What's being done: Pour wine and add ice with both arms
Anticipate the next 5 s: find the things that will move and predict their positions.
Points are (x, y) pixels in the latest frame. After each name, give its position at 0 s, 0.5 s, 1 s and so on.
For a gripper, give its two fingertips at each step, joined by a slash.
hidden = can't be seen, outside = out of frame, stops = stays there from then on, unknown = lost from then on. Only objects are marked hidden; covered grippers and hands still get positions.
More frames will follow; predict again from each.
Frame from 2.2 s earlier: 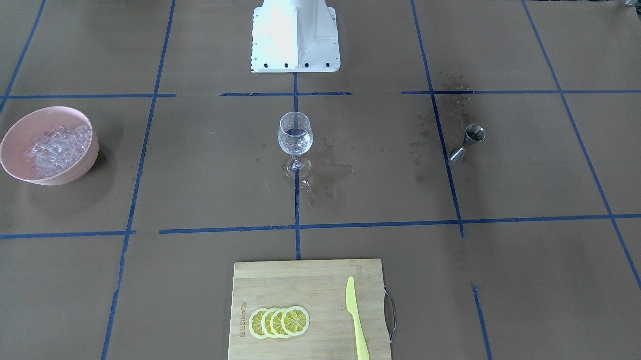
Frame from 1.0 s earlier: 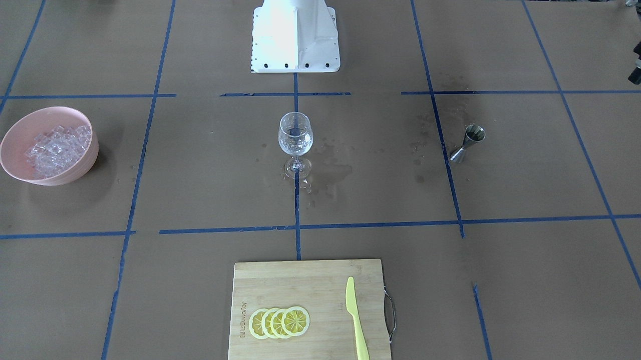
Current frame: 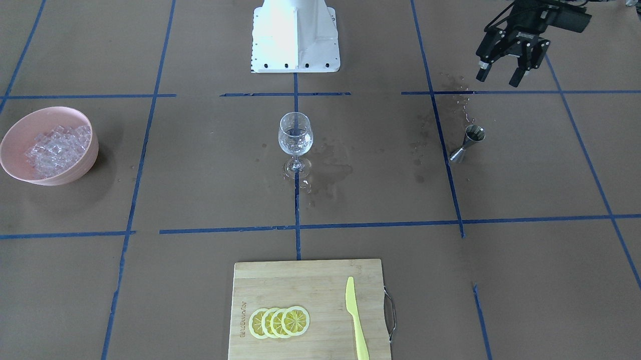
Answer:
robot's left gripper: (512, 87)/(481, 82) (491, 93)/(461, 93) (491, 111)/(461, 113) (480, 128)/(449, 131) (481, 135)/(450, 138) (476, 139)/(445, 143) (481, 143)/(450, 147) (478, 146)/(451, 149) (477, 151)/(458, 153) (473, 153)/(458, 155) (467, 152)/(460, 153)

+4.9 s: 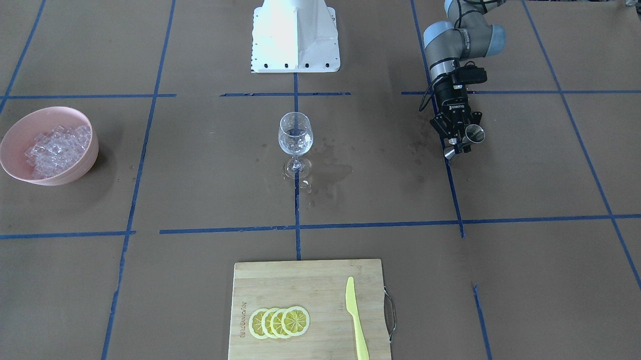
steel jigger: (466, 141) (474, 136) (475, 131) (464, 128) (450, 123) (422, 113) (400, 107) (379, 104) (357, 105) (336, 105) (330, 102)
robot's left gripper: (467, 153)/(460, 154) (476, 150)/(468, 151) (481, 145)/(473, 145) (474, 144)/(464, 145) (455, 142)/(445, 142) (425, 132)/(414, 131) (400, 126)/(389, 125) (374, 123)/(363, 122) (350, 125)/(340, 124) (342, 123)/(333, 122) (338, 118)/(330, 119)
robot's right gripper: outside outside outside outside outside (1, 134)/outside (26, 132)/outside (30, 126)/outside (33, 125)/outside stops

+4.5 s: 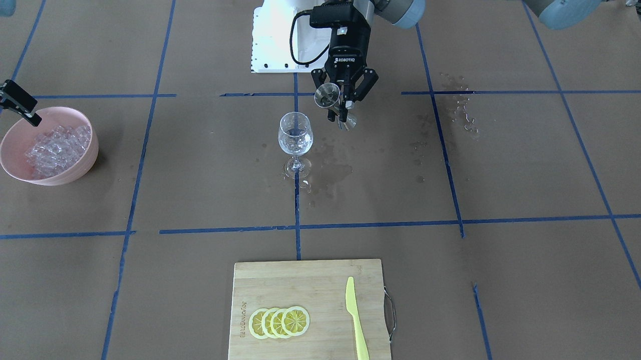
steel jigger: (335, 105) (329, 102) (327, 102) (328, 103) (328, 103) (329, 103) (329, 102) (330, 102) (348, 103) (401, 104) (455, 104)
robot's left gripper: (342, 122)/(333, 122) (337, 118)/(329, 119) (335, 116)/(329, 118) (333, 117)/(329, 120) (332, 116)/(329, 119) (334, 114)/(333, 118) (335, 114)/(334, 117) (336, 112)/(334, 116) (341, 115)/(337, 118) (387, 125)/(382, 127) (461, 118)/(454, 121)

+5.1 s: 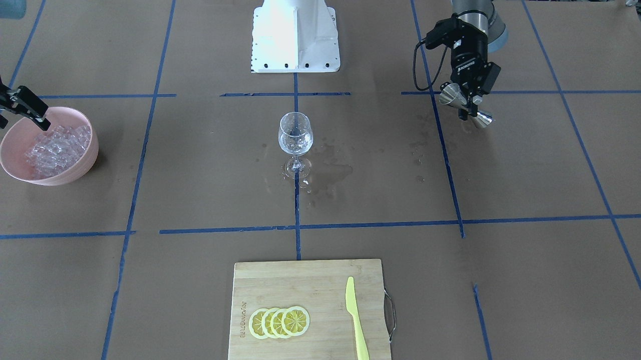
steel jigger: (464, 104) (474, 102) (484, 100) (489, 99) (490, 100) (491, 103) (492, 107) (492, 113) (491, 119) (483, 125) (473, 130)
clear ice cube: (51, 148) (51, 148) (51, 148) (51, 148) (51, 147) (49, 142) (47, 138) (49, 130) (54, 121) (55, 110) (56, 101)
robot's left gripper: (471, 117)/(463, 120) (489, 113)/(479, 115) (497, 112)/(487, 115) (498, 112)/(488, 114) (499, 112)/(489, 115) (498, 113)/(488, 115) (497, 118)/(487, 119) (497, 127)/(488, 127) (493, 132)/(484, 132) (485, 138)/(477, 138) (470, 145)/(463, 145)
robot's right gripper: (44, 129)/(5, 128) (52, 142)/(14, 142) (65, 146)/(28, 146) (63, 148)/(37, 147) (57, 148)/(45, 148) (59, 141)/(46, 141) (50, 136)/(37, 136) (52, 131)/(39, 132) (58, 122)/(45, 124) (54, 105)/(42, 108) (60, 99)/(50, 103)

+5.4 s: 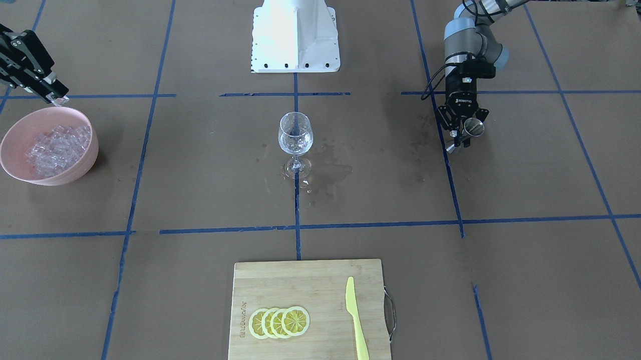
clear ice cube: (60, 100) (61, 100) (61, 100) (61, 100) (61, 100) (62, 100) (62, 100) (78, 99) (100, 97) (144, 96) (205, 100)
robot's left gripper: (466, 147)/(458, 147) (468, 148)/(461, 148) (469, 150)/(461, 149) (469, 150)/(461, 150) (471, 151)/(463, 150) (473, 150)/(460, 150) (478, 148)/(452, 147) (490, 140)/(456, 136) (491, 133)/(457, 128) (490, 119)/(458, 110) (485, 91)/(454, 83)
robot's right gripper: (63, 98)/(53, 103) (63, 97)/(53, 102) (63, 97)/(53, 102) (63, 97)/(53, 102) (63, 97)/(53, 102) (63, 98)/(53, 103) (63, 97)/(53, 102) (69, 97)/(59, 102) (94, 93)/(84, 99) (155, 94)/(145, 100) (223, 91)/(211, 97)

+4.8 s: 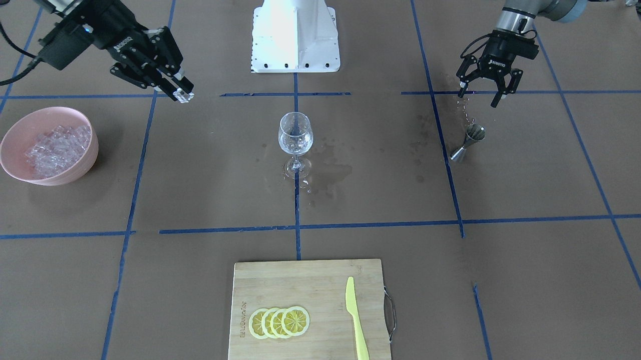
clear ice cube: (184, 97) (239, 104) (278, 110) (288, 117) (294, 129) (295, 136) stops
robot's left gripper: (489, 102)/(459, 93) (483, 79)/(452, 72) (482, 80)/(448, 74) (496, 79)/(459, 74) (510, 79)/(468, 74) (521, 80)/(478, 75) (587, 107)/(537, 100) outside/(617, 122) outside outside outside
robot's right gripper: (199, 92)/(188, 98) (257, 98)/(246, 103) (283, 109)/(271, 113) (292, 110)/(280, 115) (299, 106)/(280, 113) (303, 101)/(267, 115) (276, 112)/(237, 124) (195, 150)/(152, 161) (76, 188)/(29, 202) outside outside

